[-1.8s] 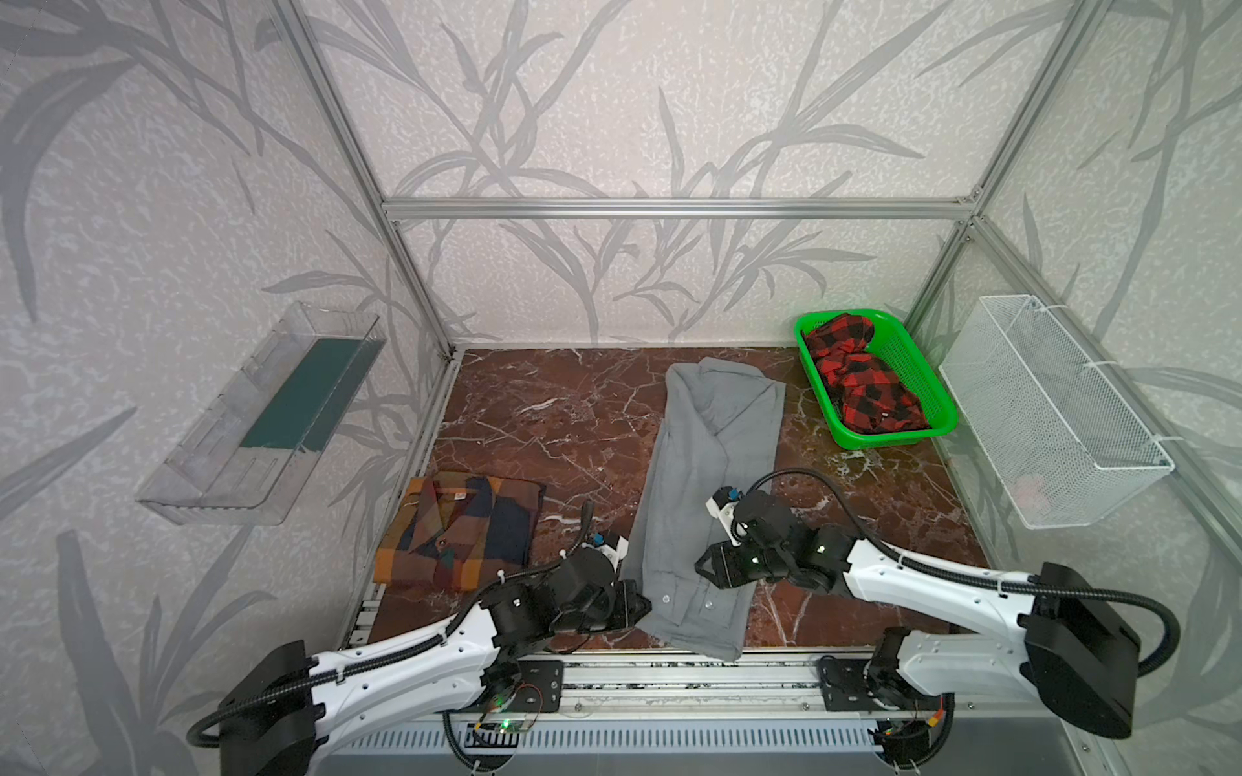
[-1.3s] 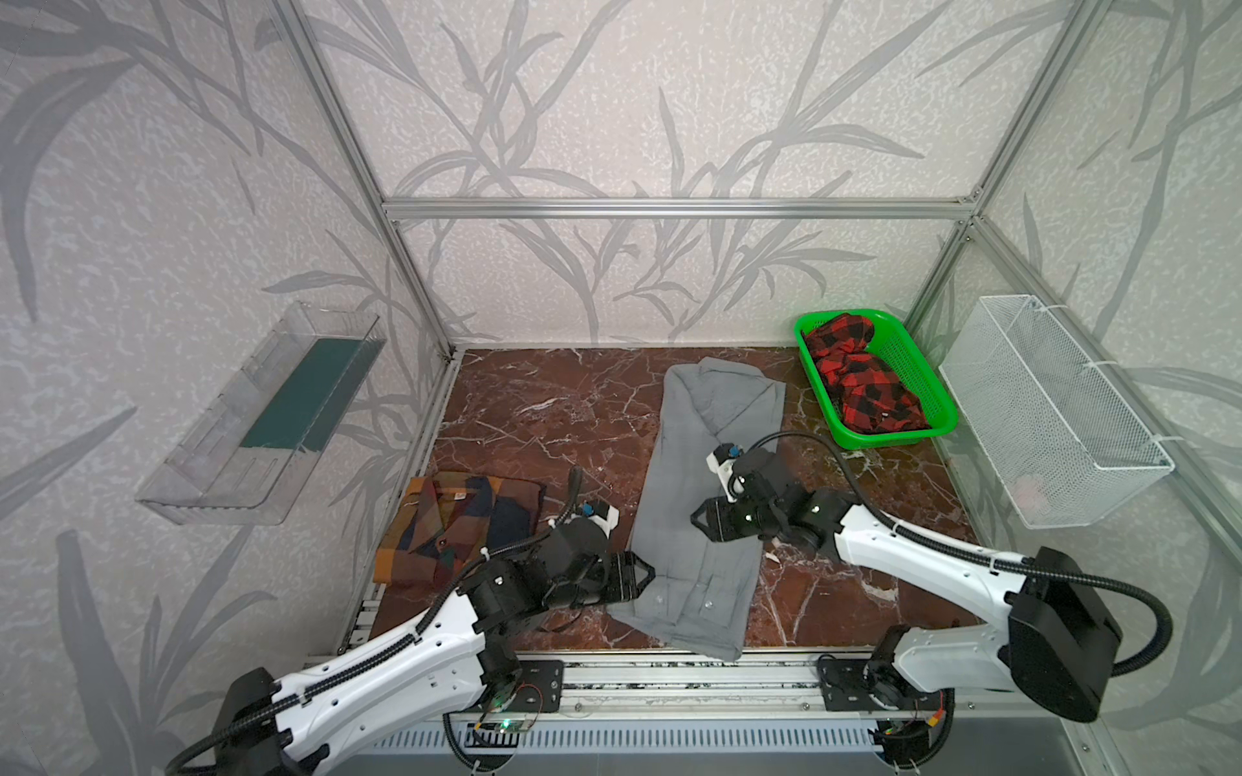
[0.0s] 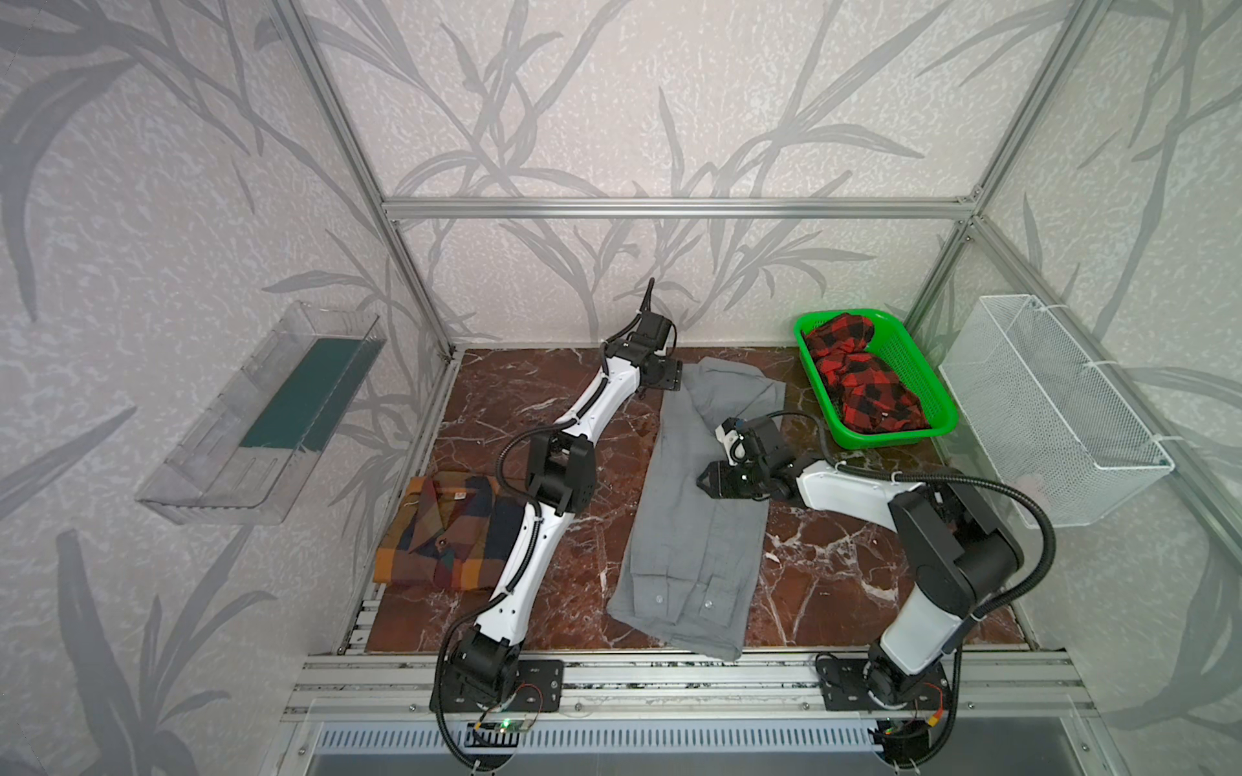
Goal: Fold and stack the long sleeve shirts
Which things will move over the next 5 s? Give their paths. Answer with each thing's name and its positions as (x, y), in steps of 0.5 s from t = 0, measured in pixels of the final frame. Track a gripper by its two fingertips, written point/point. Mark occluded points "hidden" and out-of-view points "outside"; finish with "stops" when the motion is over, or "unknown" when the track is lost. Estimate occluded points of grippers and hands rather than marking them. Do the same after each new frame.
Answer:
robot's left gripper: (646, 374)/(676, 377) (653, 365)/(683, 366) (667, 373)/(694, 374) (673, 377)/(687, 378) (672, 394)/(673, 394) (676, 390)/(677, 390) (681, 388)/(682, 388) (683, 389)/(684, 389) (686, 387)/(704, 384) (644, 344)/(685, 338) (605, 353)/(650, 349)
robot's right gripper: (697, 482)/(713, 482) (705, 490)/(721, 490) (685, 526)/(699, 523) (696, 554)/(708, 552) (722, 572)/(735, 569) (724, 549)/(741, 544) (704, 460)/(725, 457) (717, 455)/(724, 454) (719, 465)/(735, 464) (693, 435)/(715, 432) (674, 427)/(687, 424)

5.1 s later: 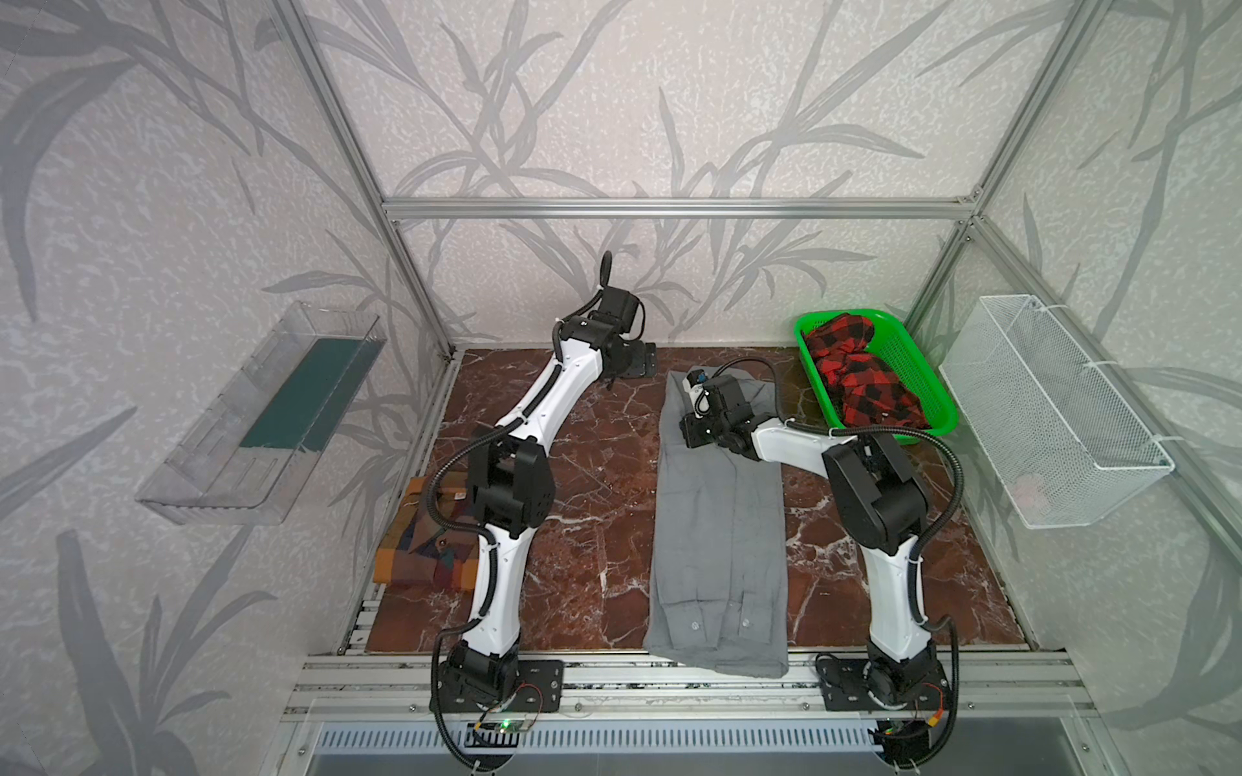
robot's left gripper: (604, 368)/(649, 364) (605, 379)/(649, 374) (604, 396)/(647, 391) (605, 395)/(648, 389) (606, 396)/(649, 390) (606, 397)/(649, 391) (600, 416)/(642, 407) (583, 448)/(628, 436) (575, 489)/(621, 474) (598, 570)/(647, 566) (632, 591)/(679, 591)
robot's right gripper: (681, 424)/(686, 422) (690, 428)/(707, 425) (669, 412)/(686, 408) (682, 416)/(685, 415) (692, 411)/(699, 411) (688, 387)/(696, 388) (671, 384)/(672, 384) (680, 386)/(687, 389) (715, 364)/(739, 367) (769, 561)/(798, 562) (764, 621)/(795, 624)

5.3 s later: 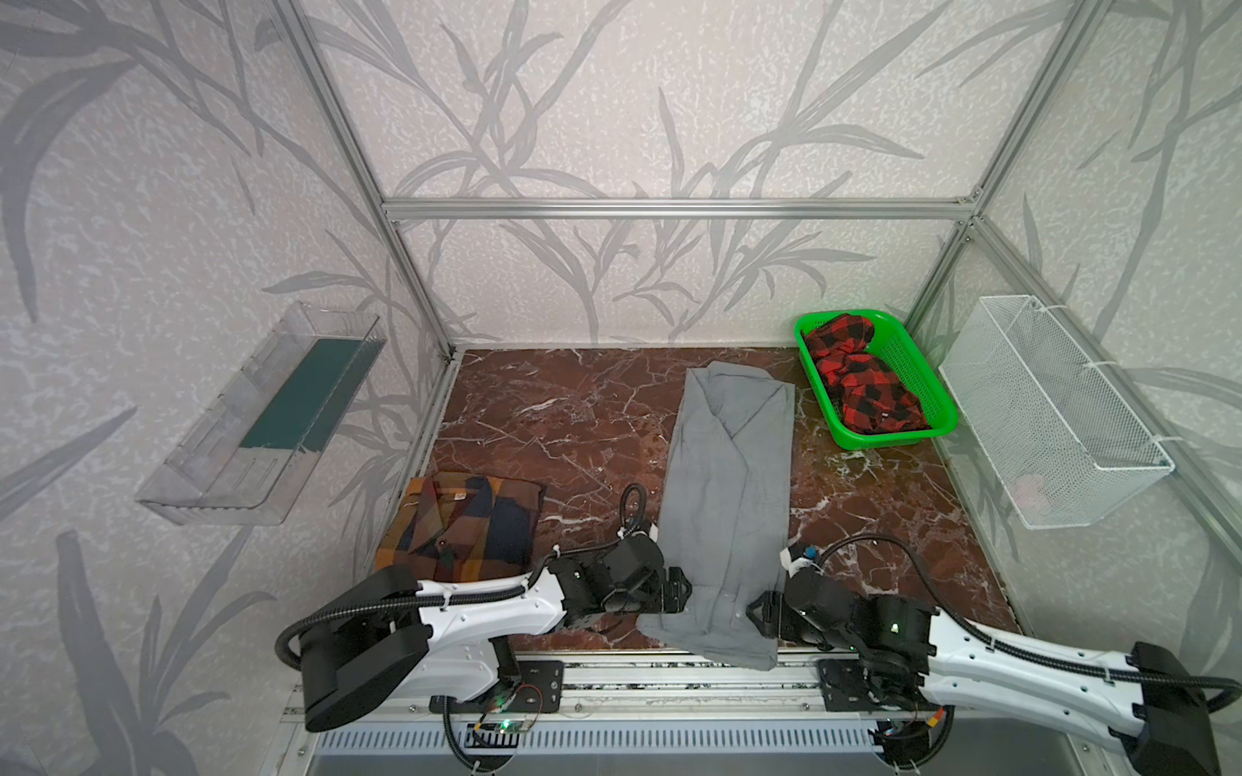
grey long sleeve shirt: (726, 518) (730, 521) (734, 524) (737, 527) (727, 530) (719, 521) (718, 504) (717, 488) (715, 475) stops
robot's left gripper: (648, 593)/(690, 592) (667, 605)/(696, 607) (676, 616)/(695, 618) (687, 623)/(692, 624) (684, 628)/(685, 628) (681, 613)/(682, 613) (680, 574)/(681, 573) (687, 530)/(688, 529) (685, 509)/(686, 508) (679, 502)/(681, 501) (666, 502)/(676, 493)
robot's right gripper: (748, 613)/(776, 619) (751, 627)/(778, 633) (774, 633)/(799, 638) (776, 635)/(792, 638) (788, 637)/(790, 637) (780, 612)/(782, 613) (778, 586)/(779, 586) (765, 549)/(766, 550) (761, 525)/(762, 526) (756, 515)/(757, 516) (755, 508)/(757, 509)

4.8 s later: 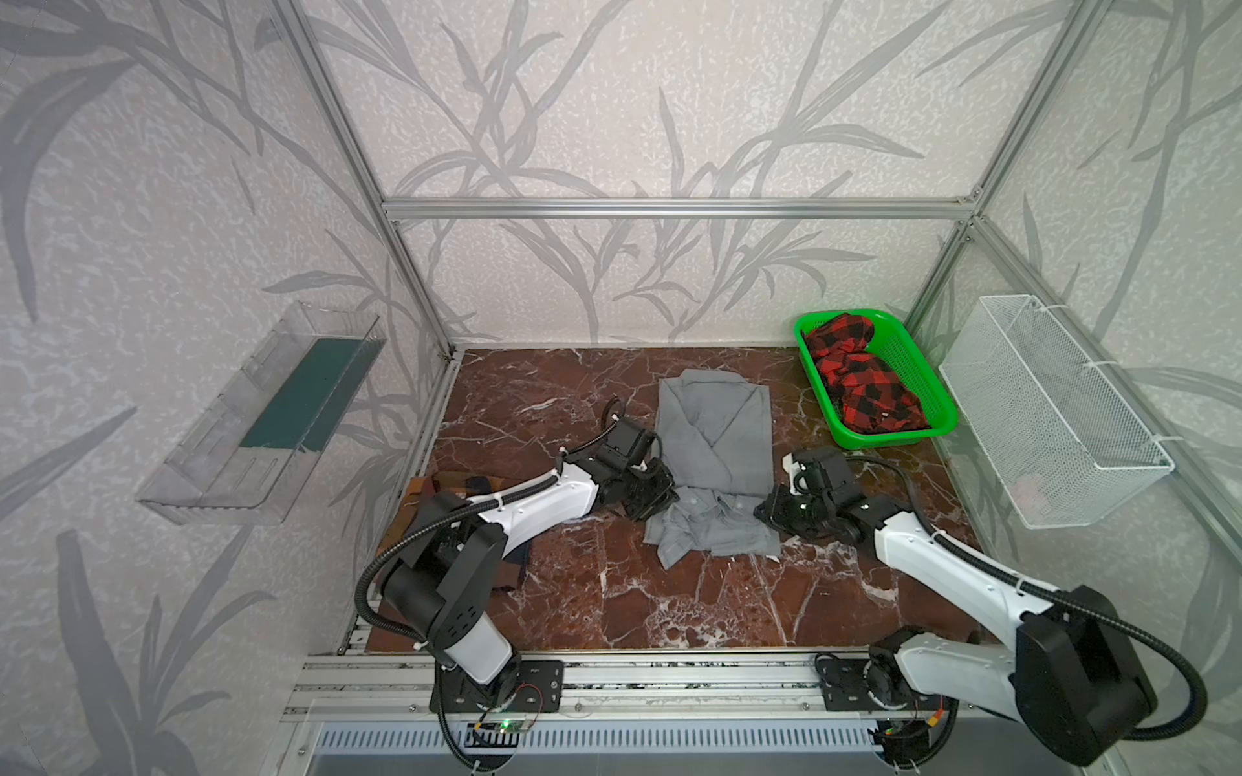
robot's left gripper: (675, 499)/(677, 497) (656, 504)/(679, 482) (633, 514)/(666, 485) (633, 578)/(660, 559) (663, 551)/(687, 534) (680, 528)/(703, 512) (693, 495)/(715, 479) (710, 455)/(732, 442) (689, 454)/(712, 441) (664, 487)/(689, 474) (681, 530)/(711, 520)
robot's right gripper: (755, 512)/(757, 513) (748, 494)/(765, 502) (758, 485)/(778, 493) (762, 563)/(776, 568) (755, 548)/(770, 552) (746, 513)/(760, 516) (751, 481)/(764, 486) (746, 445)/(761, 452) (746, 432)/(752, 435) (728, 457)/(732, 459) (748, 456)/(756, 459)

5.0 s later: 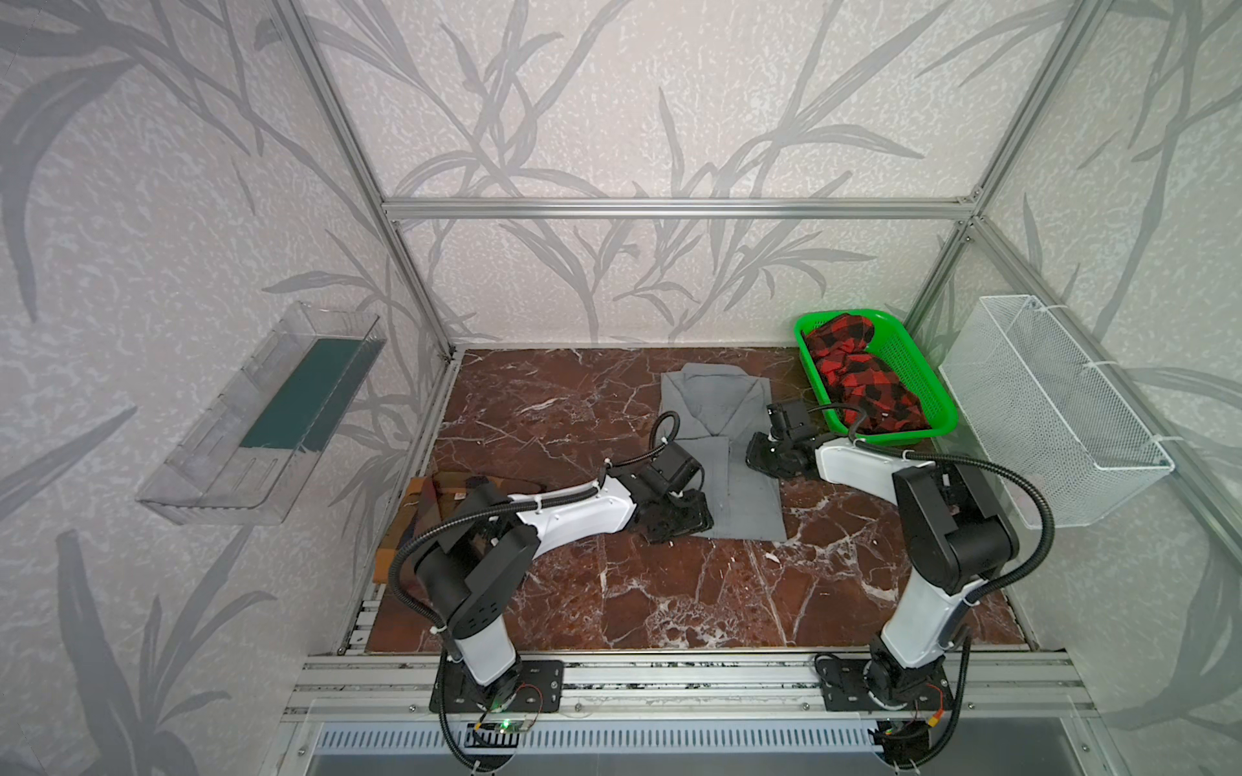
grey long sleeve shirt: (716, 454) (717, 455) (728, 471) (714, 532) (710, 530) (710, 530) (704, 524) (699, 523) (686, 524) (649, 523) (625, 516)
robot's left gripper: (681, 530)/(711, 520) (677, 521)/(707, 512) (653, 502)/(683, 492) (595, 442)/(633, 427) (572, 524)/(613, 509) (575, 539)/(615, 524) (592, 533)/(630, 517) (614, 516)/(634, 508) (611, 525)/(612, 524) (569, 505)/(572, 504) (563, 475)/(566, 476)
robot's right gripper: (748, 456)/(756, 459) (764, 474)/(772, 477) (738, 530)/(746, 531) (632, 587)/(644, 585) (676, 500)/(687, 499) (689, 523)/(693, 523) (681, 516)/(685, 517) (677, 514)/(680, 514) (674, 518)/(678, 519) (730, 486)/(739, 487) (757, 515)/(767, 516)

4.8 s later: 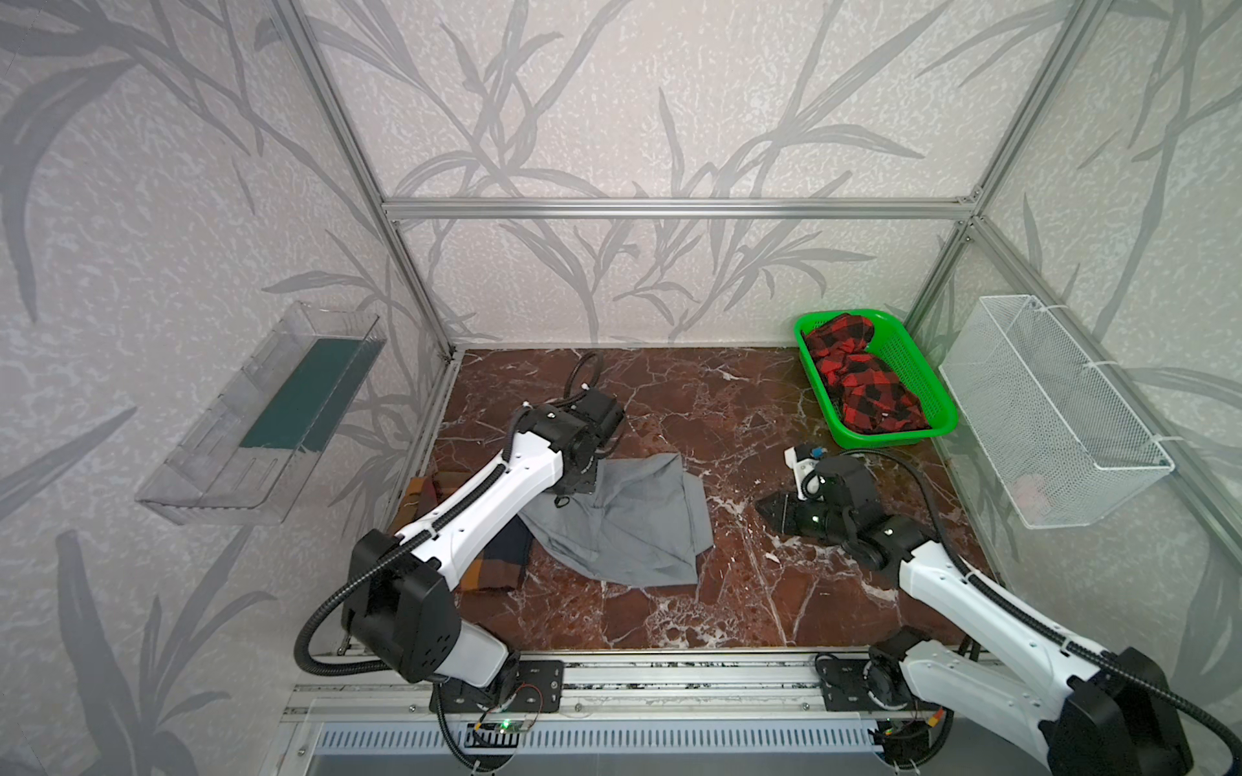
grey long sleeve shirt: (621, 518) (633, 513) (641, 512) (646, 514) (650, 517) stops
robot's left gripper: (557, 481)/(559, 481) (580, 473)/(582, 475) (613, 485)/(615, 486) (636, 495)/(637, 497) (658, 513)/(660, 514) (654, 495)/(684, 517) (646, 430)/(701, 445) (570, 510)/(620, 522) (586, 523)/(634, 531) (586, 535)/(631, 542) (590, 540)/(635, 545)
robot's right gripper: (755, 505)/(765, 506) (756, 526)/(764, 527) (747, 525)/(755, 527) (749, 530)/(756, 531) (752, 533)/(759, 535) (755, 529)/(765, 531) (750, 525)/(759, 528) (694, 514)/(700, 515) (696, 507)/(719, 507) (698, 518)/(722, 517) (686, 516)/(698, 515)

